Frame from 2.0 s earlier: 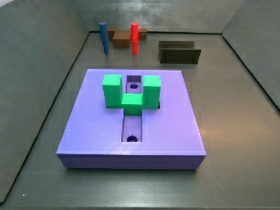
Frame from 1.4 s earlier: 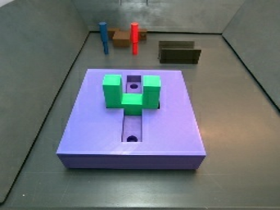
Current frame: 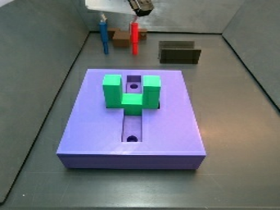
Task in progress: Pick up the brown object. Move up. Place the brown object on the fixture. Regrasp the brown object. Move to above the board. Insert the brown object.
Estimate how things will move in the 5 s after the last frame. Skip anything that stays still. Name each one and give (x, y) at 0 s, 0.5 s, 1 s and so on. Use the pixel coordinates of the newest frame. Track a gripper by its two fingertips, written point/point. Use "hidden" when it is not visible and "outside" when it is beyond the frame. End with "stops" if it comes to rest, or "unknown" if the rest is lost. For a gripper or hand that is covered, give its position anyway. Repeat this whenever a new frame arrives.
brown T-shaped block with two holes: (123, 37) (123, 37) (123, 37) (123, 37) (123, 37) (122, 37) (121, 37) (121, 37) (121, 30) (120, 24) (128, 17)
gripper: (130, 33)/(107, 30) (132, 35)/(110, 32) (133, 36)/(110, 34) (133, 40)/(110, 38) (132, 43)/(110, 41) (126, 43)/(116, 42) (125, 43)/(115, 42) (124, 43)/(114, 42) (124, 40)/(115, 40) (124, 26)/(114, 26) (132, 22)/(122, 22)

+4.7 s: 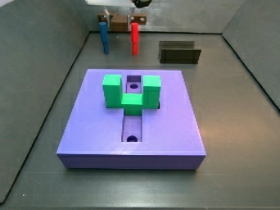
brown T-shaped block with two holes: (120, 21) (132, 14) (144, 8) (155, 6) (165, 8) (174, 10) (183, 14) (189, 22) (188, 33) (183, 39) (178, 45)
gripper: (124, 26)/(114, 26) (139, 17)/(127, 17) (150, 9)/(139, 9) (161, 6)/(149, 6) (173, 4)/(160, 5) (184, 2)/(171, 4) (190, 4)/(177, 7) (200, 13)/(186, 16) (194, 29)/(181, 31) (189, 37)/(176, 38) (197, 35)/(168, 37)

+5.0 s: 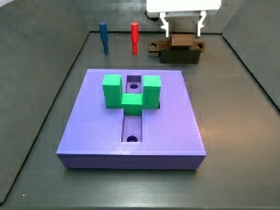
gripper: (197, 35)/(168, 37) (200, 25)/(170, 26) (201, 20)/(172, 22) (198, 20)/(170, 21) (192, 22)/(163, 21) (200, 21)/(170, 21) (201, 29)/(172, 31) (193, 35)/(166, 37) (192, 41)/(165, 43) (191, 39)/(164, 41) (191, 42)/(163, 44)

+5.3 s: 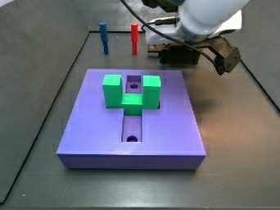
gripper: (192, 43)/(165, 45) (184, 44)/(171, 45) (185, 43)/(173, 45) (184, 41)/(172, 42) (192, 6)/(178, 8) outside outside outside outside outside outside

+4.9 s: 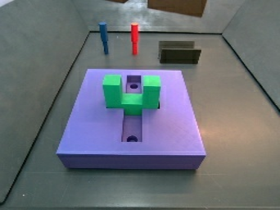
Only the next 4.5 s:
brown T-shaped block with two holes: hidden (138, 6) (135, 25) (134, 39) (132, 53) (130, 65) (130, 74) (132, 84) (135, 93) (136, 97)
gripper: outside outside outside (133, 5)/outside (129, 18)/(130, 10) (128, 38)/(130, 28) (127, 48)/(128, 37) (131, 60)/(130, 50) (133, 74)/(132, 63) (135, 77)/(134, 65)

